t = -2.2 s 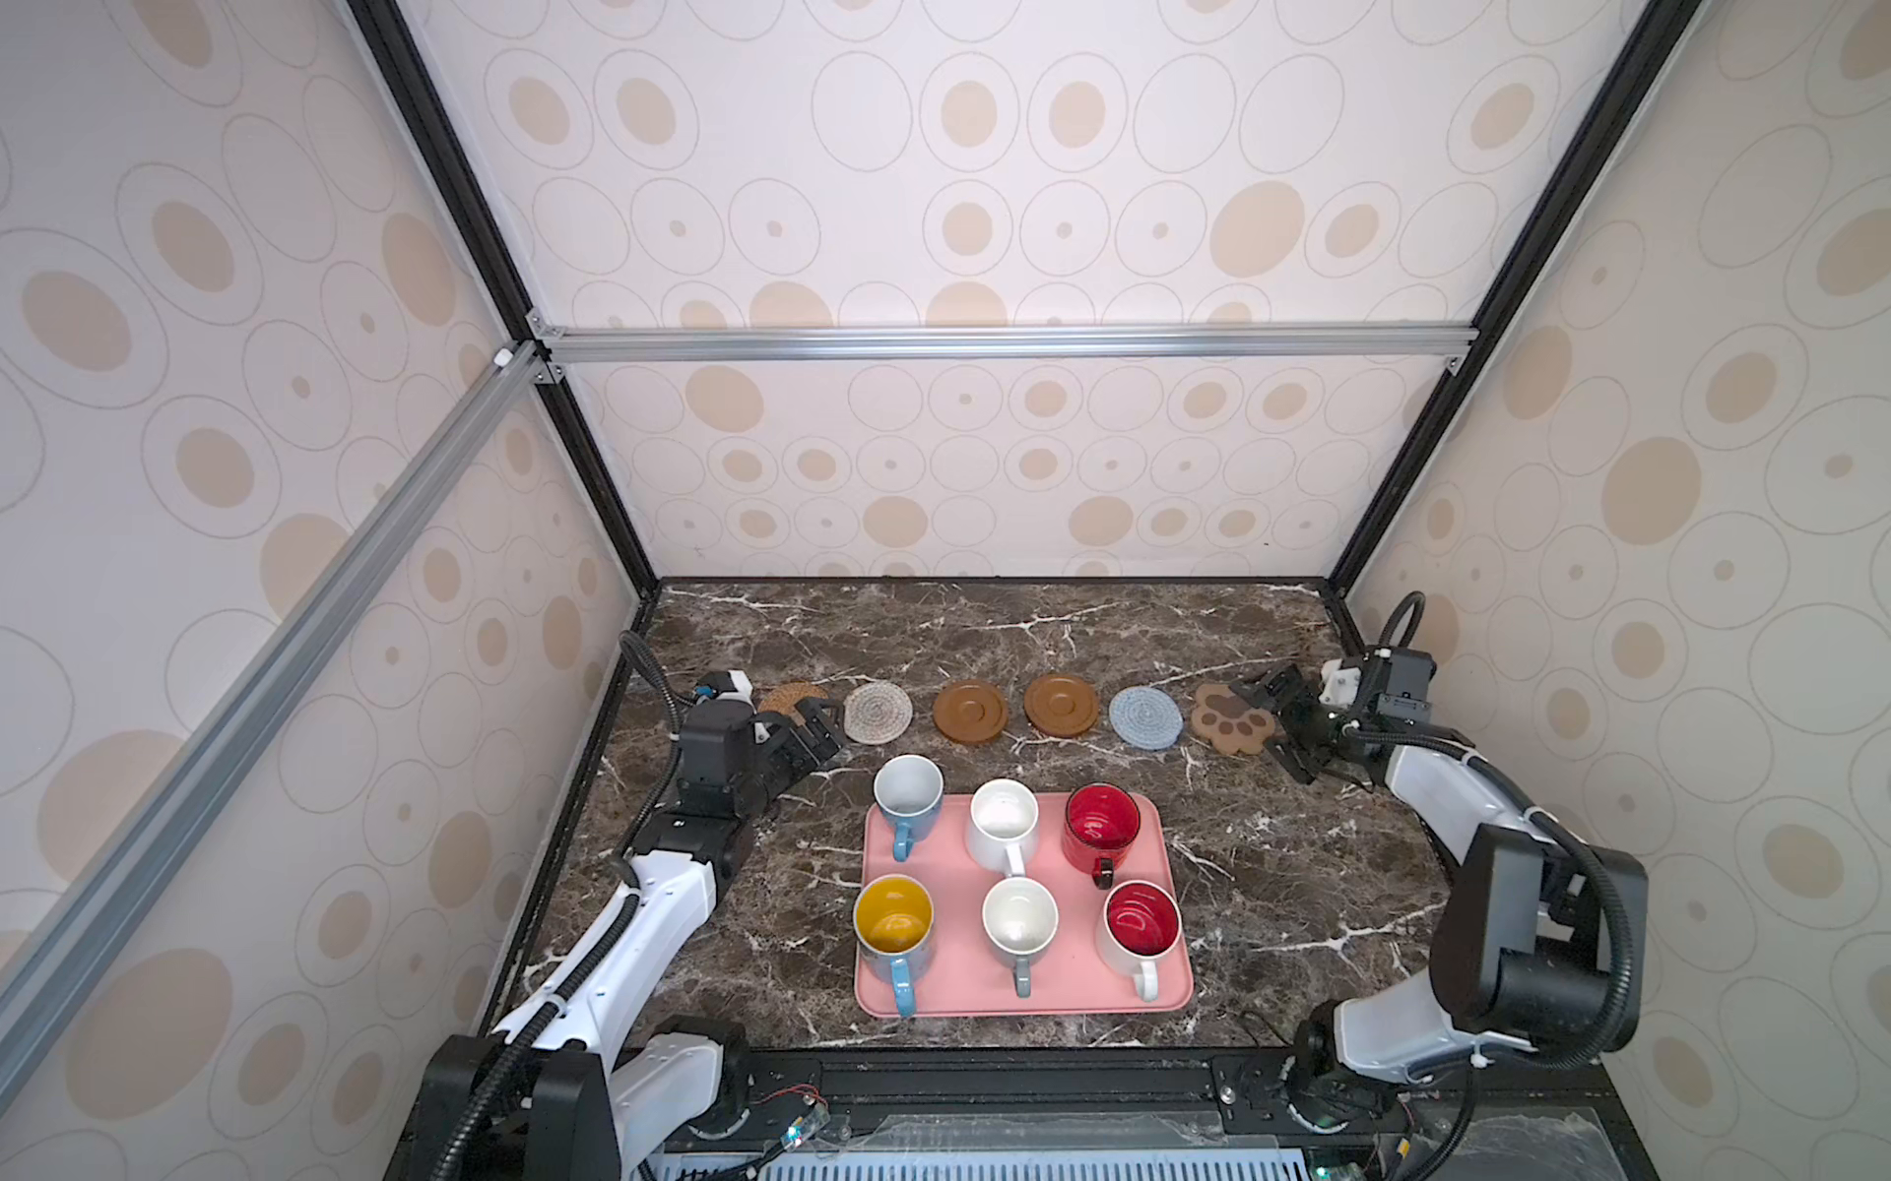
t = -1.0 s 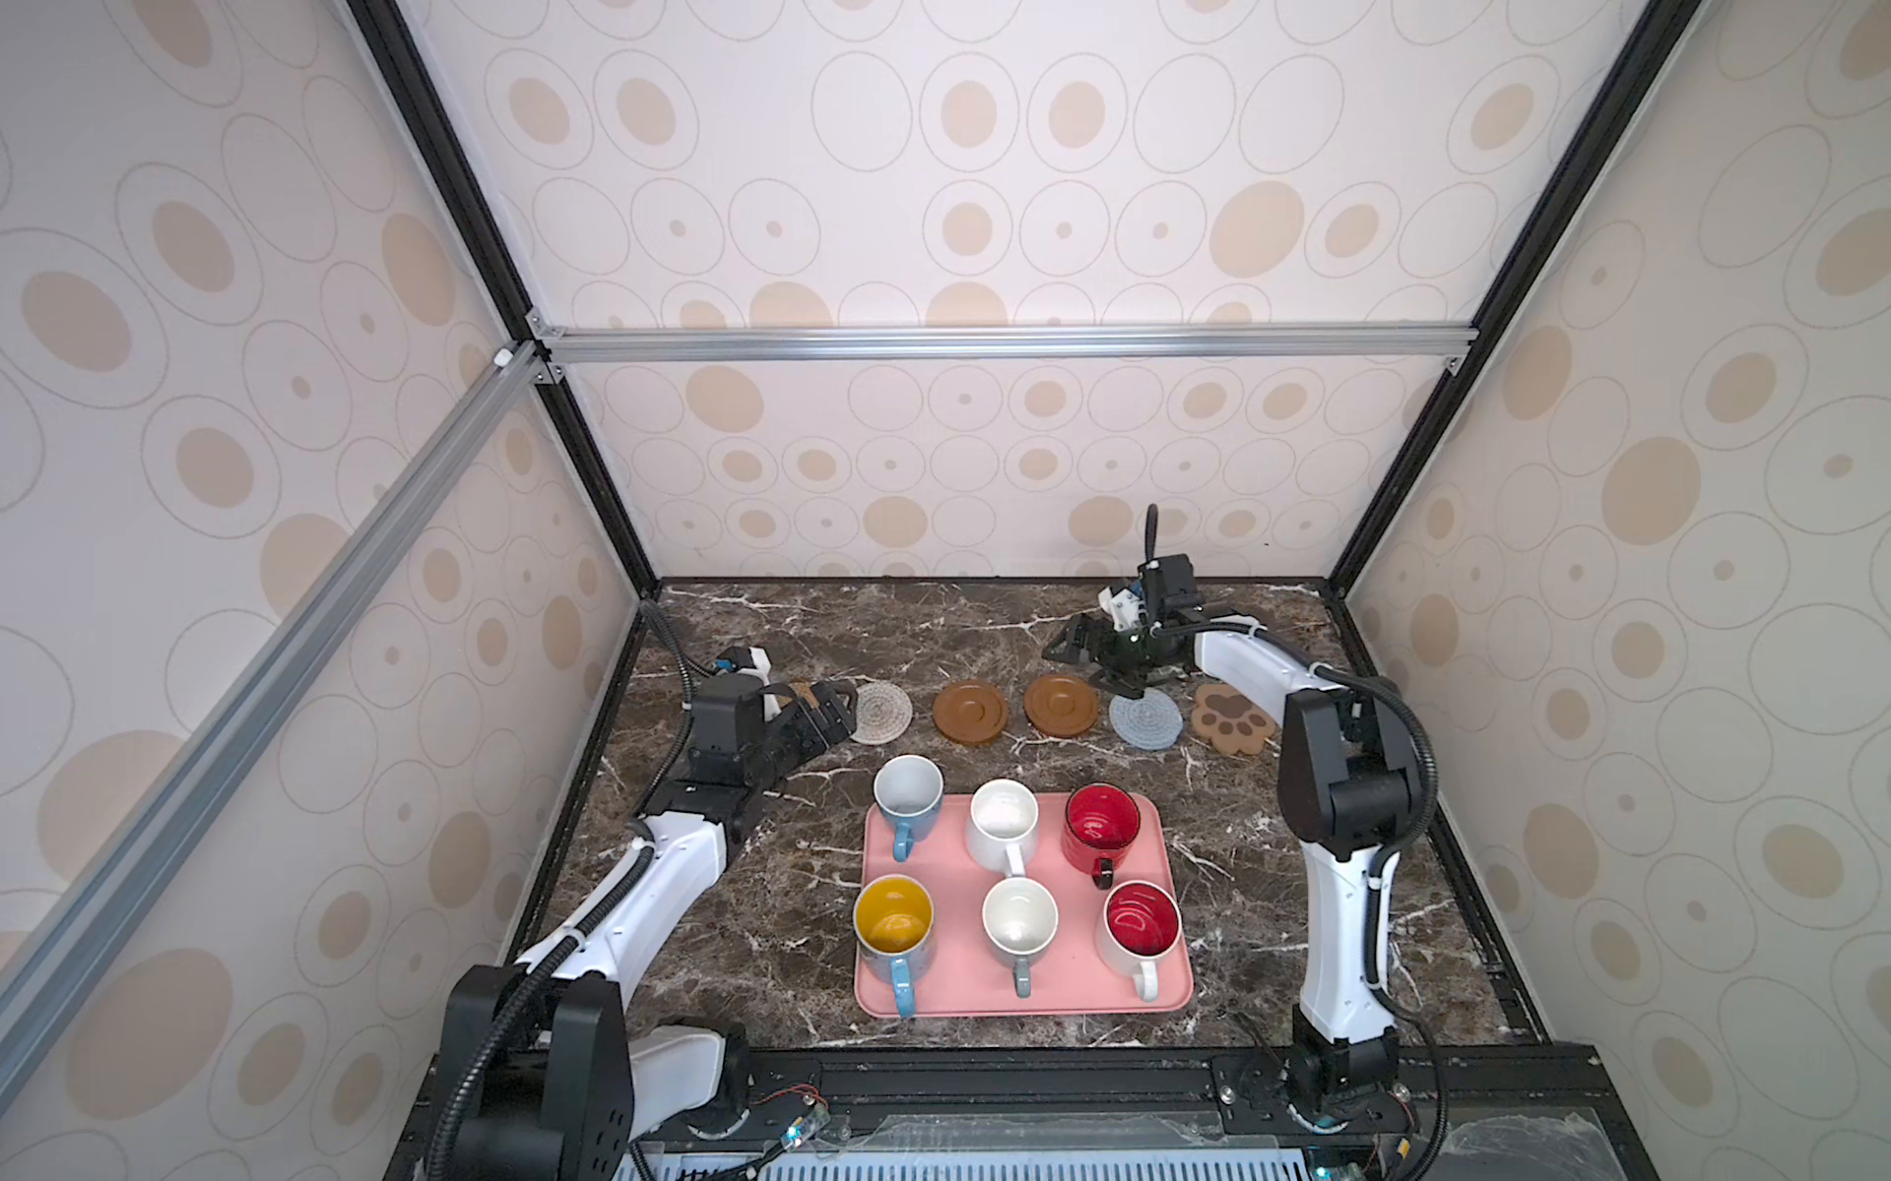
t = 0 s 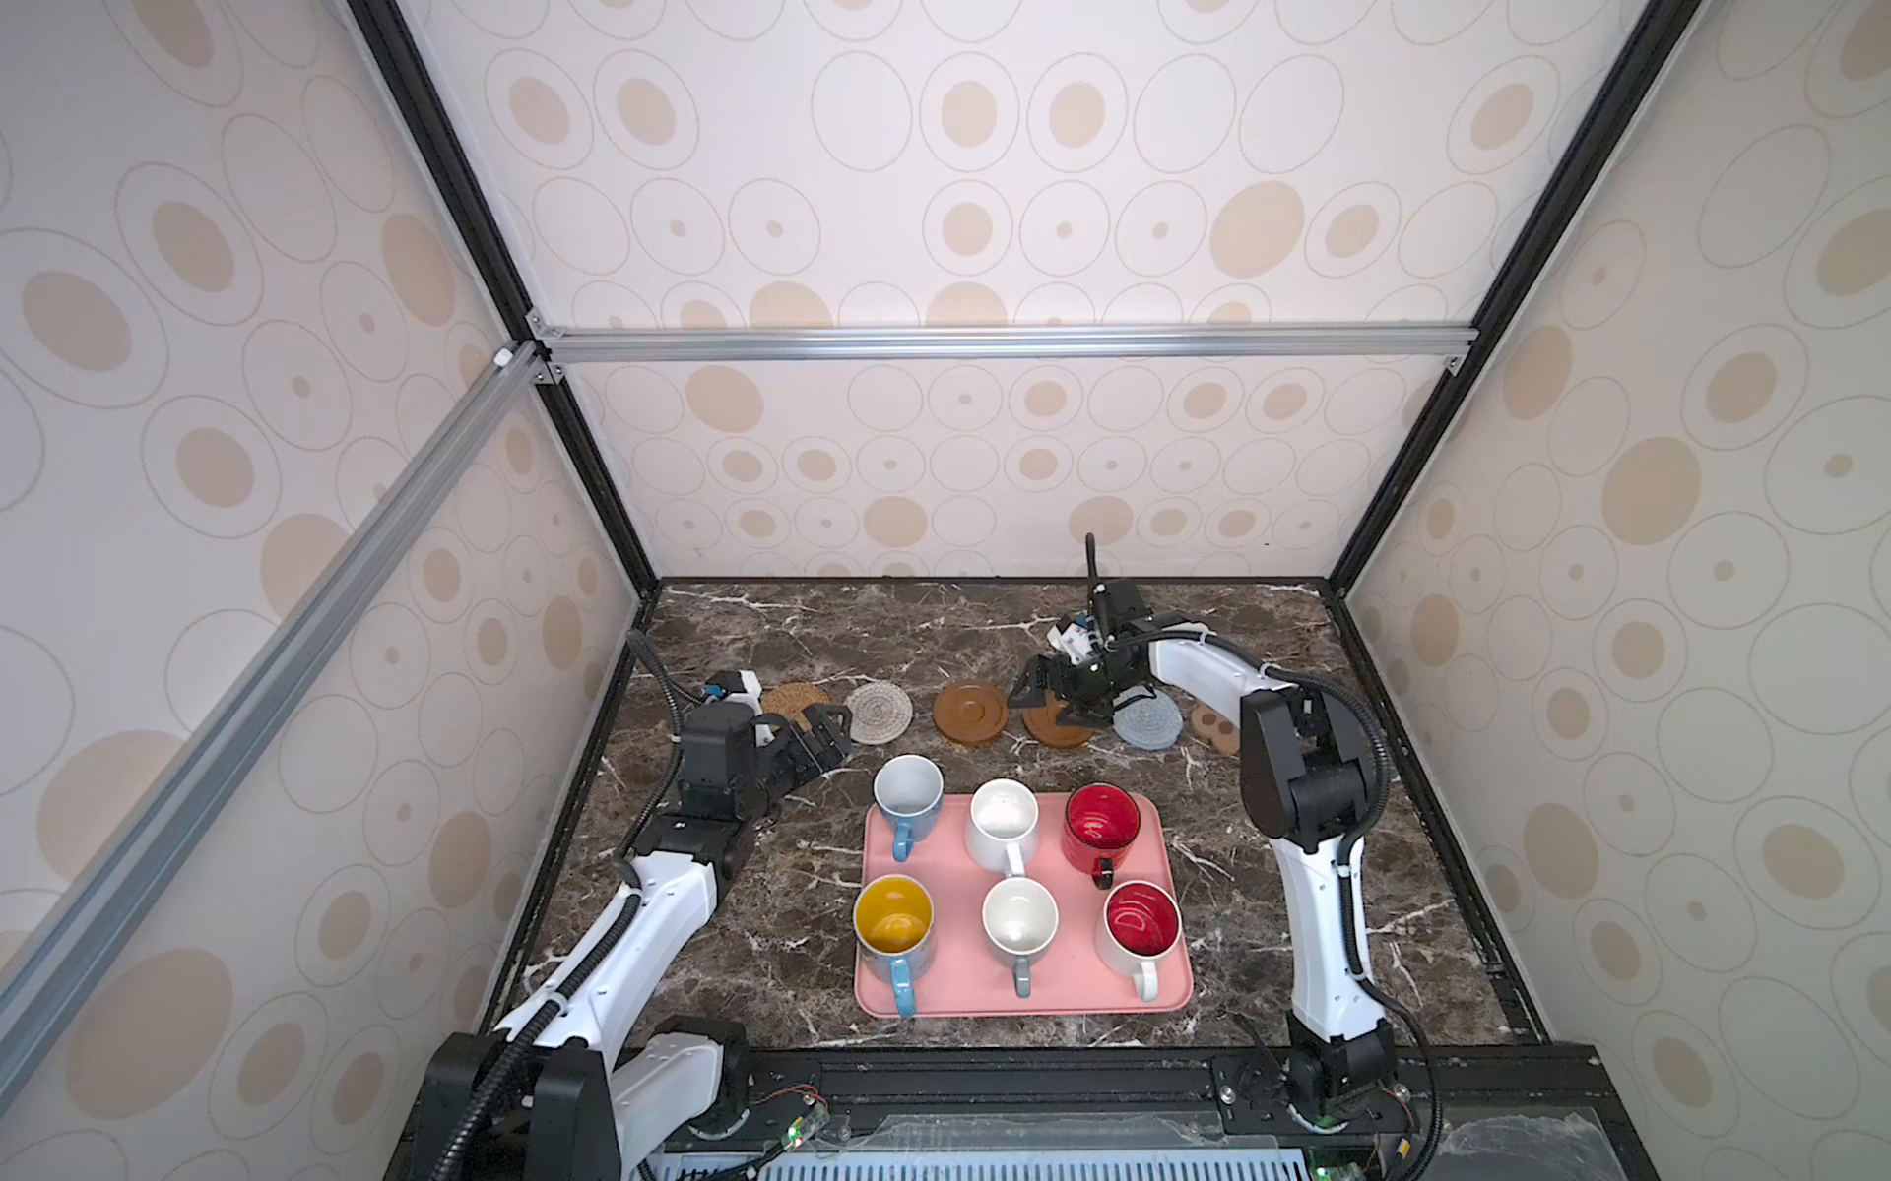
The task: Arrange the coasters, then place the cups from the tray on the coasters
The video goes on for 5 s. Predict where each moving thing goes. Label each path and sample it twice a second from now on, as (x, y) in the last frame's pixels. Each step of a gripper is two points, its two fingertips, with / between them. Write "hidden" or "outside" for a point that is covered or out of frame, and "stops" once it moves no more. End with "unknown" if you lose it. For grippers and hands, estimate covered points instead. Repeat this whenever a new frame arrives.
left gripper: (848, 744)/(818, 706) (844, 746)/(817, 704) (840, 742)/(814, 701) (848, 719)/(819, 678) (883, 714)/(863, 668) (901, 720)/(889, 676) stops
right gripper: (1055, 720)/(1011, 697) (1067, 709)/(1030, 686) (1104, 676)/(1087, 652) (1142, 760)/(1130, 737) (1135, 846)/(1123, 825) (1111, 877)/(1097, 857) stops

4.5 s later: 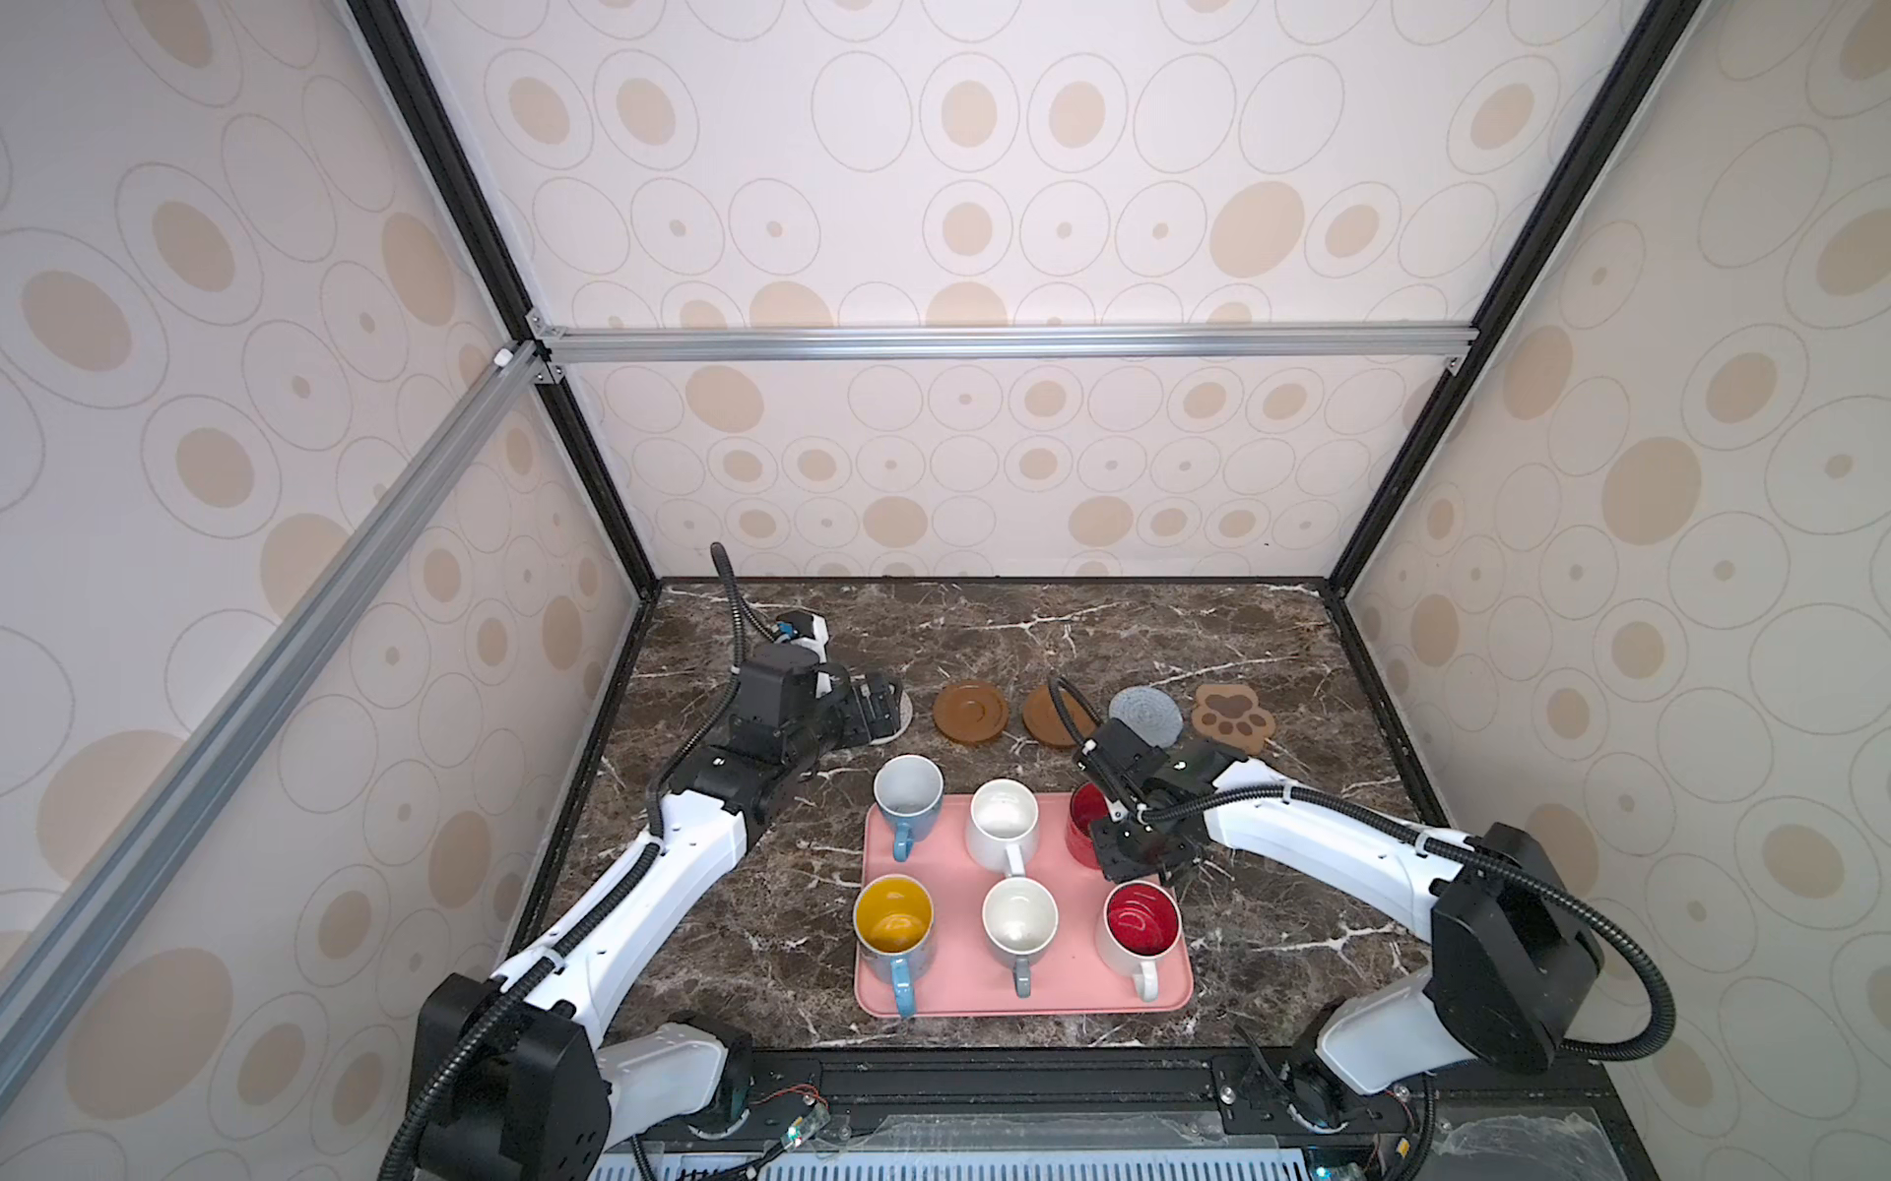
red mug: (1099, 830) (1101, 828) (1102, 827) (1104, 821) (1107, 815) (1109, 806) (1118, 790) (1150, 766) (1202, 729) (1219, 707) (1225, 703)
right gripper: (1120, 877)/(1102, 871) (1118, 877)/(1103, 871) (1117, 877)/(1105, 871) (1118, 874)/(1106, 868) (1119, 870)/(1107, 864) (1121, 863)/(1109, 857) (1132, 848)/(1120, 842) (1162, 822)/(1150, 817) (1217, 782)/(1205, 776) (1240, 757)/(1228, 751) (1243, 749)/(1231, 743)

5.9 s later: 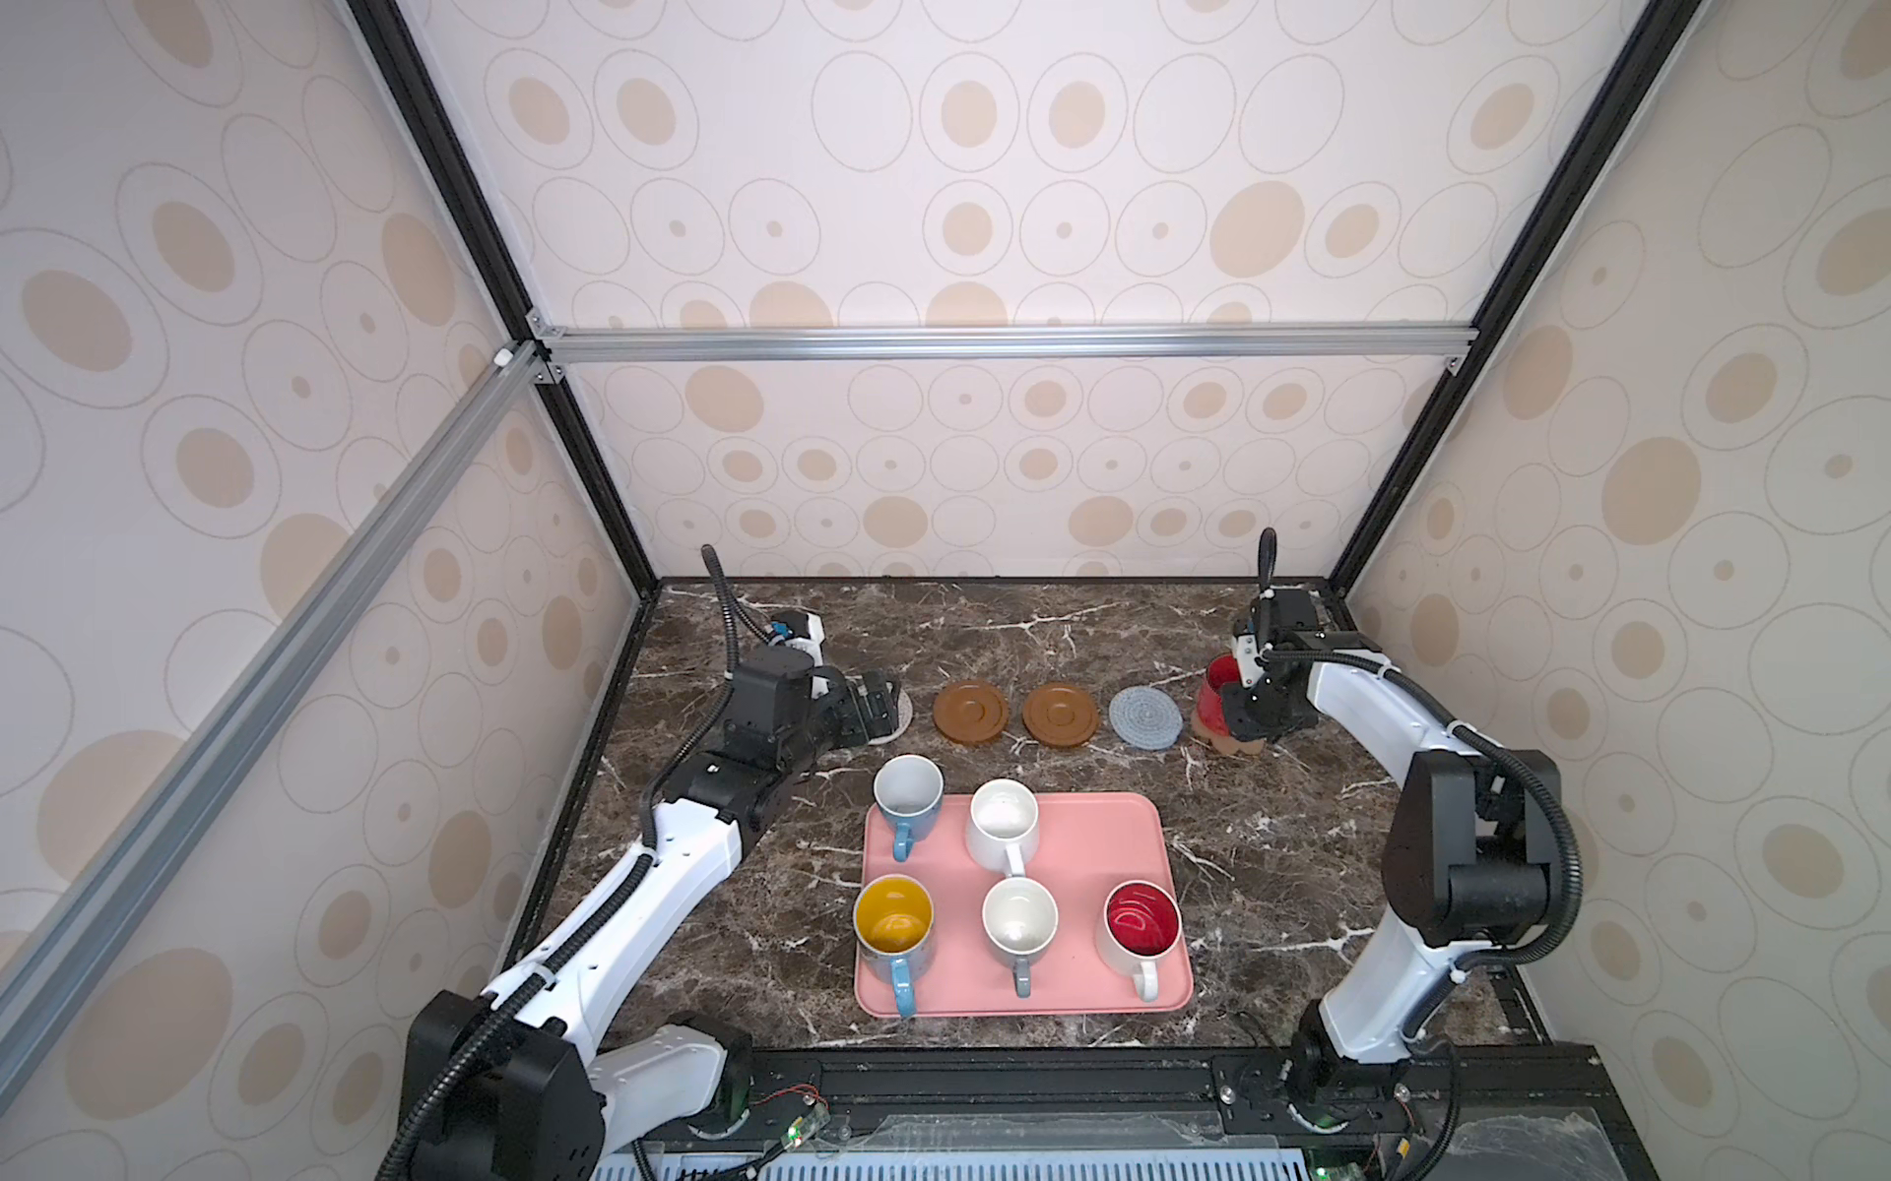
right gripper: (1247, 735)/(1235, 729) (1247, 738)/(1235, 732) (1247, 738)/(1235, 732) (1247, 738)/(1235, 732) (1249, 740)/(1235, 732) (1254, 741)/(1235, 732) (1247, 742)/(1226, 732) (1203, 744)/(1182, 734) (1158, 746)/(1138, 735) (1101, 778)/(1081, 766) (1051, 824)/(1030, 812)

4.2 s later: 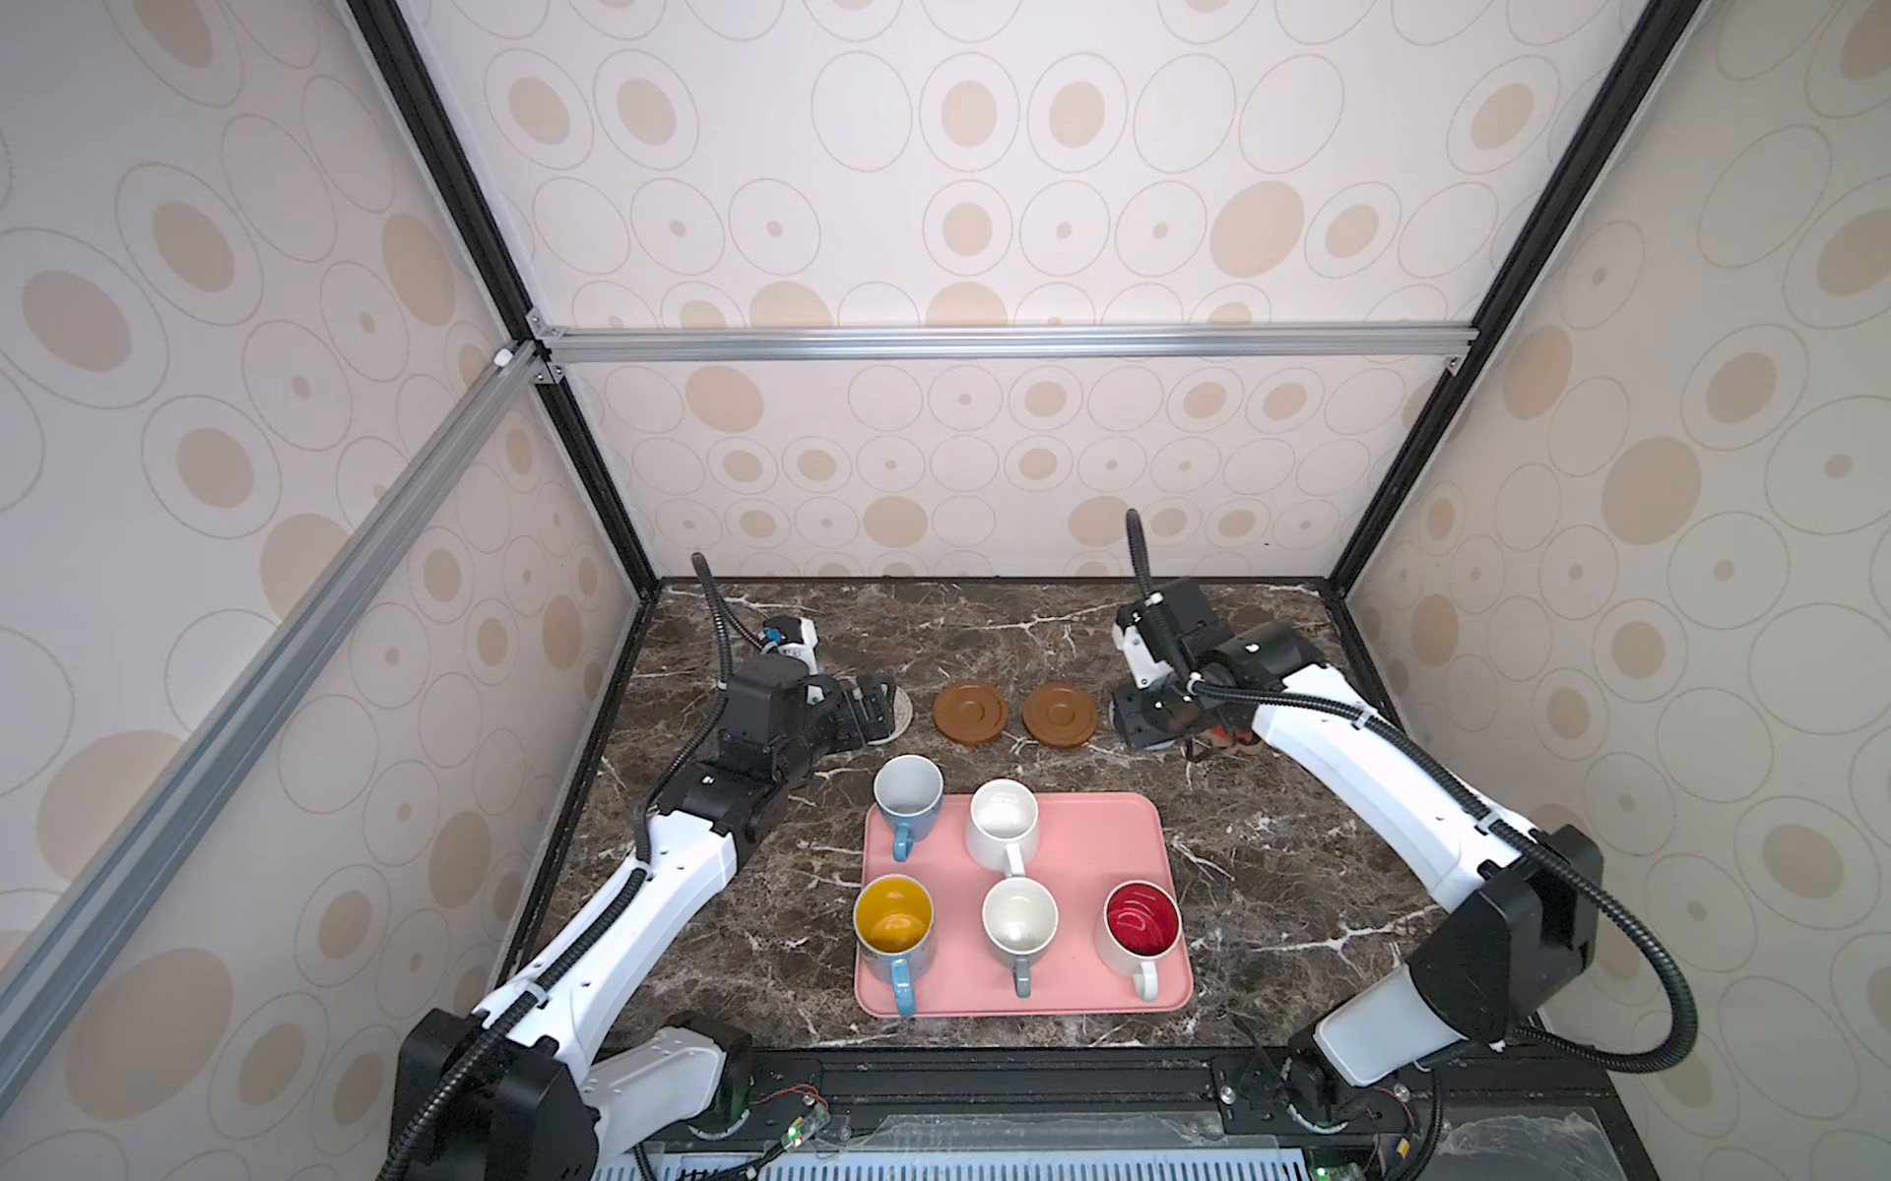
right gripper: (1140, 747)/(1120, 735) (1075, 798)/(1054, 786) (1043, 838)/(1022, 826) (1031, 862)/(1011, 850) stops

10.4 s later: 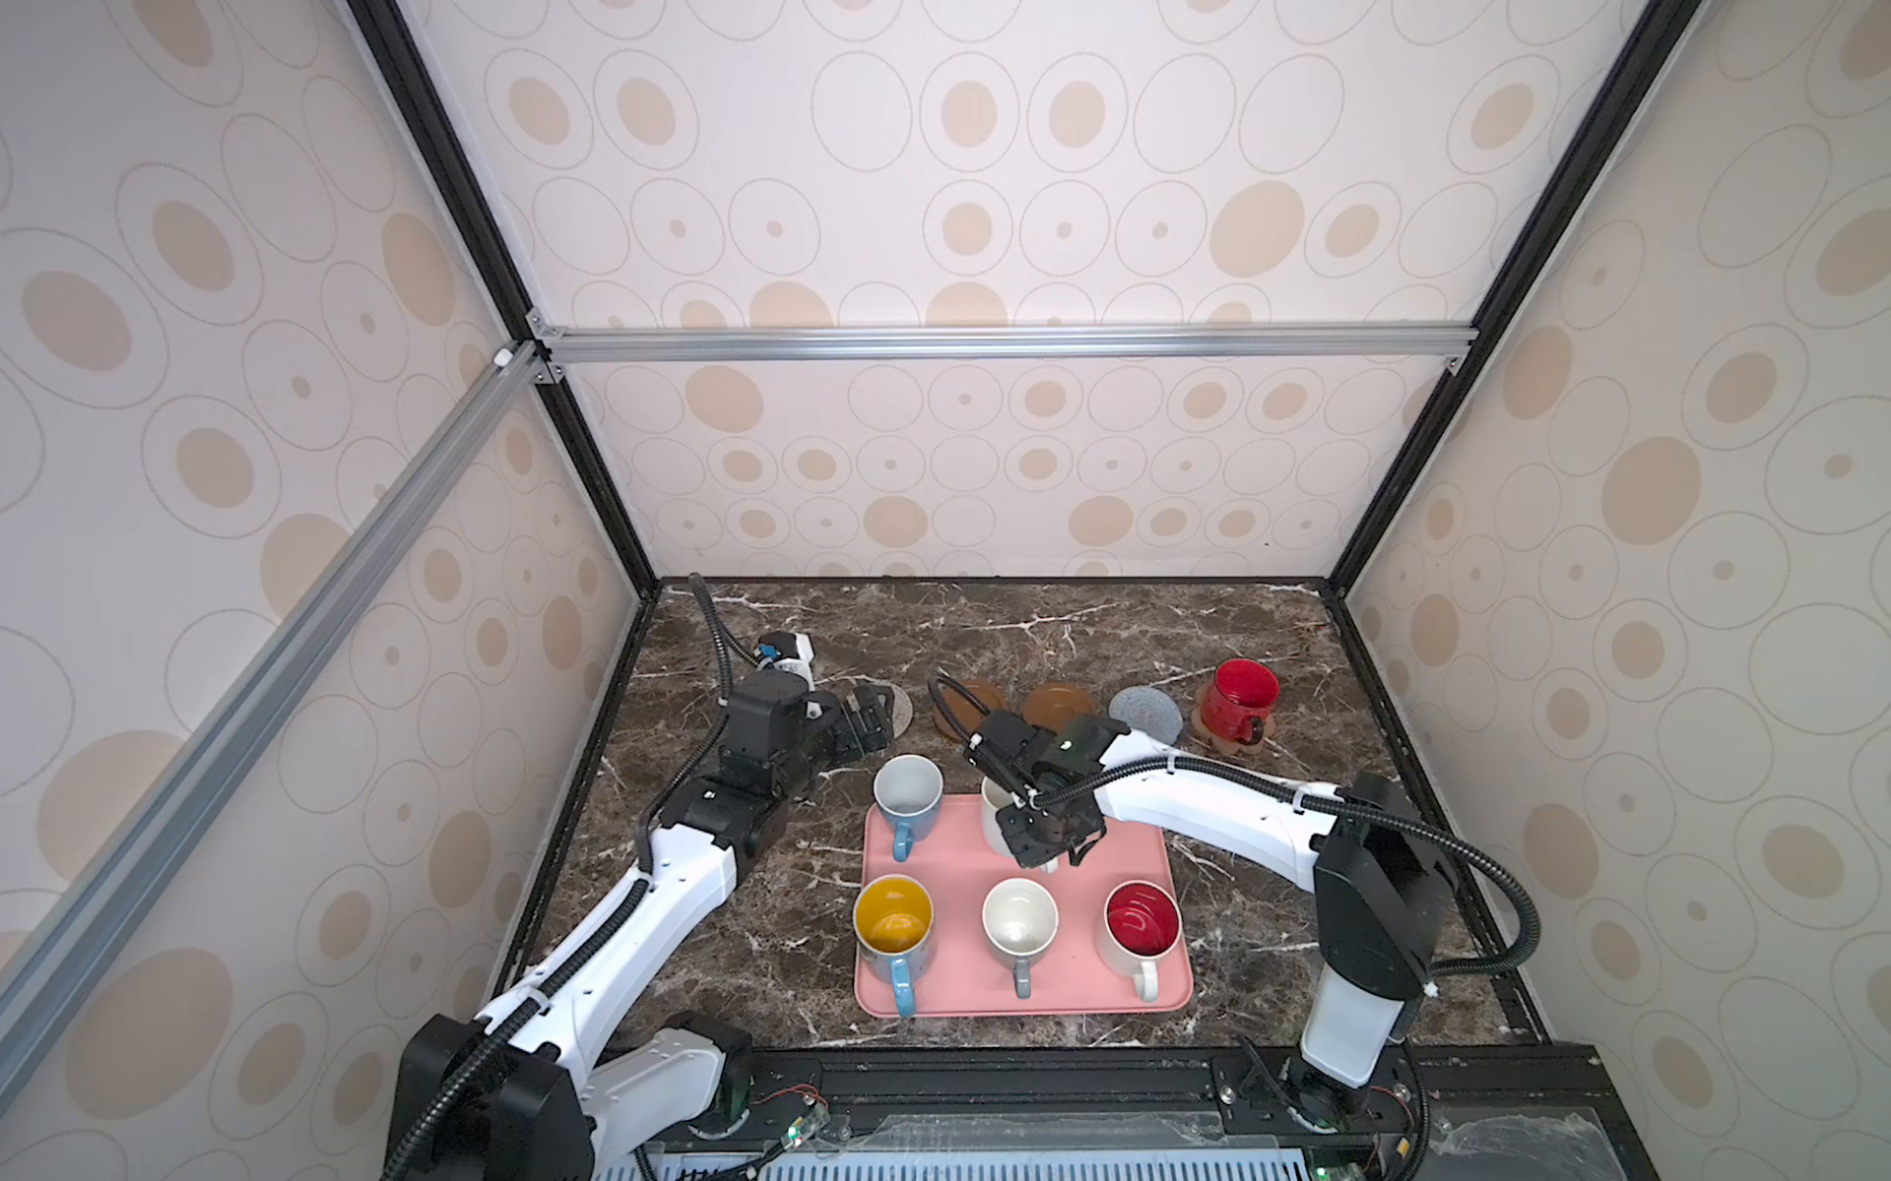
plain white mug: (1016, 812) (1030, 796) (1052, 778) (1078, 764) (1103, 743) (1124, 722) (1139, 707) stops
right gripper: (1031, 862)/(1019, 853) (1045, 848)/(1033, 839) (1065, 833)/(1054, 824) (1089, 817)/(1077, 808) (1108, 797)/(1097, 788) (1127, 778)/(1116, 769) (1142, 760)/(1131, 751) (1149, 753)/(1137, 744) stops

